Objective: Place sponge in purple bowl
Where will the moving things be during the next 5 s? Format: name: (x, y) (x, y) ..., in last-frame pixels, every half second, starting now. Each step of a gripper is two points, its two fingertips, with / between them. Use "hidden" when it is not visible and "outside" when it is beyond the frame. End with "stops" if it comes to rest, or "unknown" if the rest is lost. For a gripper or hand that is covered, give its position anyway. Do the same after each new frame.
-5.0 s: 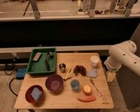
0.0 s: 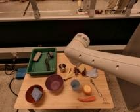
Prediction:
robot's right gripper: (80, 72)/(67, 59) (77, 70)/(64, 58) (74, 67)/(61, 57) (70, 65)/(57, 54) (66, 62)/(53, 52) (65, 60)/(51, 51) (63, 58)/(48, 50) (63, 58)/(48, 50) (62, 58)/(48, 50) (61, 58)/(46, 51) (61, 59)/(46, 52)

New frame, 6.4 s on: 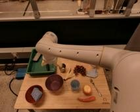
robot's right gripper: (59, 68)/(42, 66) (50, 80)/(32, 87) (41, 84)/(26, 97) (41, 86)/(24, 100) (42, 87)/(27, 100) (43, 89)/(27, 101) (42, 89)/(27, 102) (40, 90)/(24, 104) (37, 93)/(26, 103) (38, 92)/(24, 103) (38, 93)/(28, 101)

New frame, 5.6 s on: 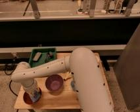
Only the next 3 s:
blue sponge: (35, 96) (37, 94) (40, 91) (42, 87) (44, 85) (46, 84) (48, 83)
red bowl: (32, 95) (33, 94) (34, 92) (34, 91) (35, 91) (36, 90) (36, 90)
robot's right gripper: (35, 96)/(32, 98) (35, 93)/(34, 94) (40, 90)/(39, 90) (43, 85)/(42, 86) (45, 83)/(44, 83) (47, 81)/(46, 82) (49, 80)/(47, 81)

